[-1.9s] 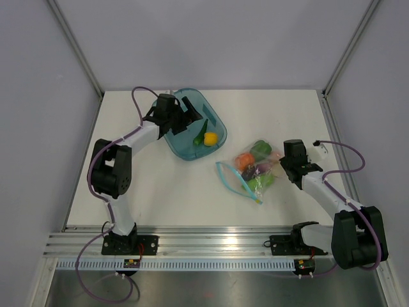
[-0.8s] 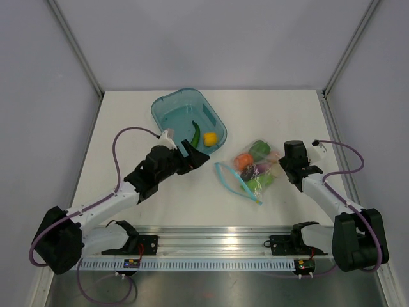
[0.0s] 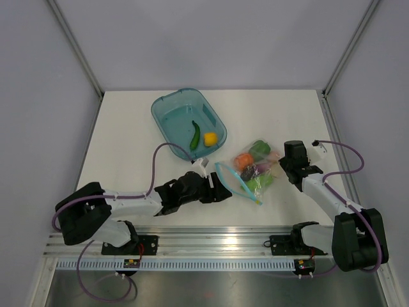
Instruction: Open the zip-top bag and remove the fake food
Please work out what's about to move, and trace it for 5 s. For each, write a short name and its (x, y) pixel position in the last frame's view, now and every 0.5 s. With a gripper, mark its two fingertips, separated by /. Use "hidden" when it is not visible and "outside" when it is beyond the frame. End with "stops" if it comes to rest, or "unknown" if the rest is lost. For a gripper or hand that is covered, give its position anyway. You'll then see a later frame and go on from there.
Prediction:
clear zip-top bag with blue seal: (251, 171) (253, 170) (253, 168) (254, 165) (255, 163) (255, 165) (254, 166) (254, 166) (256, 166) stops
orange fake pumpkin: (244, 161) (245, 160) (246, 158) (247, 155) (250, 154) stops
green fake bell pepper: (260, 150) (261, 150) (263, 149) (266, 149) (270, 150) stops
cream fake garlic: (276, 170) (276, 170) (275, 170) (274, 171) (275, 174) (276, 175) (277, 175) (277, 175) (277, 175) (279, 177) (280, 177)
peach-colored fake egg: (274, 157) (275, 157) (276, 157) (279, 159) (280, 163) stops
robot's left gripper: (220, 194)/(231, 193) (237, 178)/(249, 177) (234, 167)/(245, 168) (235, 160)/(238, 161) (235, 152)/(243, 153) (229, 152)/(244, 155) (212, 164)/(227, 165) (216, 174)/(223, 174) (230, 166)/(239, 166) (231, 164)/(242, 166) (231, 169)/(243, 171)
robot's right gripper: (286, 161)/(286, 161) (286, 161)/(286, 161) (288, 162)/(288, 162) (289, 163)/(289, 163) (291, 165)/(294, 169) (291, 161)/(298, 171) (290, 159)/(299, 171) (290, 157)/(299, 170) (290, 157)/(299, 169) (280, 139)/(292, 151) (264, 139)/(277, 148)

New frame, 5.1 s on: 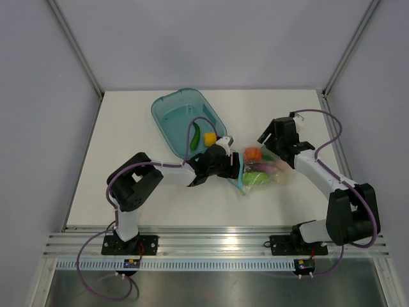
clear zip-top bag with blue seal: (258, 167) (260, 169) (265, 172) (265, 172) (265, 172) (265, 173) (265, 174) (264, 174) (263, 172) (261, 170) (260, 169)
light green fake gourd: (256, 178) (258, 180) (265, 183) (265, 183) (266, 183) (269, 183) (272, 182) (273, 182) (269, 181) (257, 174) (244, 178)
orange fake pumpkin: (252, 155) (254, 156) (256, 159) (256, 159) (256, 161) (255, 163) (254, 165) (253, 165) (252, 164) (250, 159) (251, 159)
cream fake garlic: (281, 177) (282, 176) (287, 174) (288, 174) (288, 174) (289, 173) (289, 172) (289, 172) hidden (287, 173) (287, 173)
peach-colored fake egg: (282, 165) (282, 165) hidden hidden hidden hidden hidden hidden hidden (282, 157) (282, 157)
robot's left gripper: (231, 169)/(243, 172) (238, 168)/(250, 173) (245, 173)/(256, 181) (243, 173)/(255, 180) (247, 176)/(258, 186) (256, 185)/(266, 198) (259, 183)/(267, 193) (259, 185)/(264, 190) (253, 186)/(258, 191) (243, 180)/(248, 185) (232, 185)/(237, 189)
robot's right gripper: (261, 138)/(274, 147) (253, 145)/(266, 152) (254, 145)/(269, 152) (264, 146)/(282, 156) (264, 157)/(282, 166) (265, 161)/(273, 165) (266, 161)/(270, 163) (268, 162)/(268, 162) (279, 162)/(279, 162) (283, 163)/(283, 163) (283, 163)/(283, 163)

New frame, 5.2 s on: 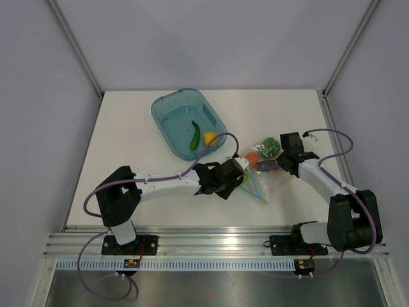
light green fake gourd: (240, 179) (220, 169) (206, 143) (195, 126) (187, 132) (177, 141) stops
cream fake garlic: (287, 173) (287, 173) (287, 173) (287, 173) (287, 173) (287, 173) (287, 173) (286, 174) (282, 177) (279, 180) (280, 180)
peach-colored fake egg: (282, 157) (282, 157) (282, 157) (282, 157) (282, 157) hidden (283, 157) (283, 157) (285, 159) (287, 163) (287, 163)
robot's left gripper: (223, 187)/(228, 192) (208, 178)/(214, 181) (197, 149)/(204, 150) (187, 137)/(193, 136) (186, 138)/(199, 136) (203, 150)/(218, 148) (222, 160)/(236, 160) (217, 156)/(232, 156) (216, 155)/(230, 153) (220, 170)/(231, 168) (222, 167)/(234, 170)
robot's right gripper: (283, 163)/(283, 163) (283, 162)/(283, 162) (283, 162)/(283, 162) (284, 161)/(284, 161) (282, 160)/(284, 162) (280, 154)/(294, 166) (286, 154)/(302, 168) (287, 160)/(299, 170) (291, 170)/(291, 170) stops

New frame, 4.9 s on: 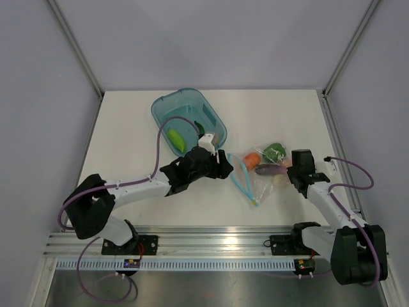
robot's left gripper: (221, 166)/(232, 168) (229, 169)/(238, 173) (235, 167)/(246, 174) (233, 166)/(244, 173) (234, 163)/(246, 172) (238, 163)/(250, 174) (239, 161)/(251, 172) (239, 159)/(253, 172) (241, 161)/(254, 174) (244, 164)/(253, 173) (244, 165)/(252, 174)
robot's right gripper: (292, 172)/(292, 172) (292, 172)/(292, 172) (290, 169)/(292, 173) (287, 154)/(298, 167) (271, 142)/(280, 150) (260, 145)/(267, 150) (253, 146)/(260, 150) (249, 150)/(256, 153) (244, 152)/(251, 155) (243, 152)/(249, 155) (246, 152)/(253, 155)

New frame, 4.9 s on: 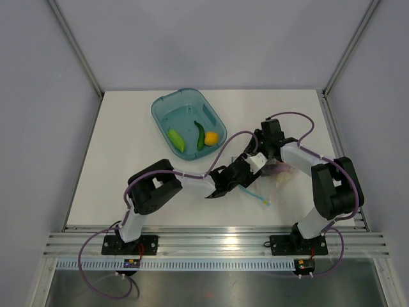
orange fake pumpkin: hidden hidden hidden (242, 166) (219, 150) (194, 133) (190, 132) (193, 144) (195, 146) stops
robot's left gripper: (244, 165)/(253, 174) (242, 167)/(251, 176) (237, 171)/(247, 180) (233, 166)/(243, 174) (204, 143)/(215, 146) (184, 133)/(194, 132) (186, 135)/(196, 134) (184, 136)/(196, 135) (179, 134)/(195, 131) (179, 135)/(195, 131) (192, 143)/(207, 142)
robot's right gripper: (245, 152)/(252, 155) (250, 150)/(258, 154) (250, 152)/(258, 156) (251, 151)/(260, 155) (253, 150)/(262, 155) (253, 150)/(262, 155) (253, 150)/(263, 155) (254, 150)/(263, 155) (254, 150)/(263, 154) (256, 146)/(267, 152) (257, 143)/(274, 153)

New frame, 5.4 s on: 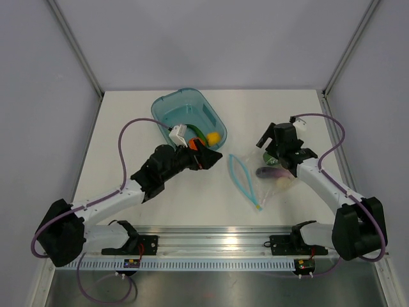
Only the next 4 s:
clear zip-top bag with blue seal: (263, 177) (263, 177) (263, 177) (263, 177) (261, 173) (259, 168) (257, 165) stops
purple fake eggplant: (273, 173) (273, 173) (273, 173) (273, 173) (271, 171) (266, 169) (263, 168) stops
cream fake garlic: (283, 183) (283, 183) (283, 183) (283, 183) (280, 182) (273, 181) (269, 181) stops
robot's left gripper: (206, 154)/(221, 154) (227, 167)/(242, 166) (236, 167)/(251, 162) (242, 170)/(253, 166) (242, 159)/(244, 159) (241, 153)/(242, 153) (236, 148)/(237, 148) (231, 144)/(233, 144) (229, 145)/(236, 144)
robot's right gripper: (261, 142)/(279, 152) (270, 143)/(286, 156) (275, 143)/(290, 157) (275, 143)/(291, 157) (276, 144)/(292, 158) (276, 145)/(292, 158) (276, 146)/(292, 160) (282, 153)/(292, 162) (277, 157)/(292, 167)

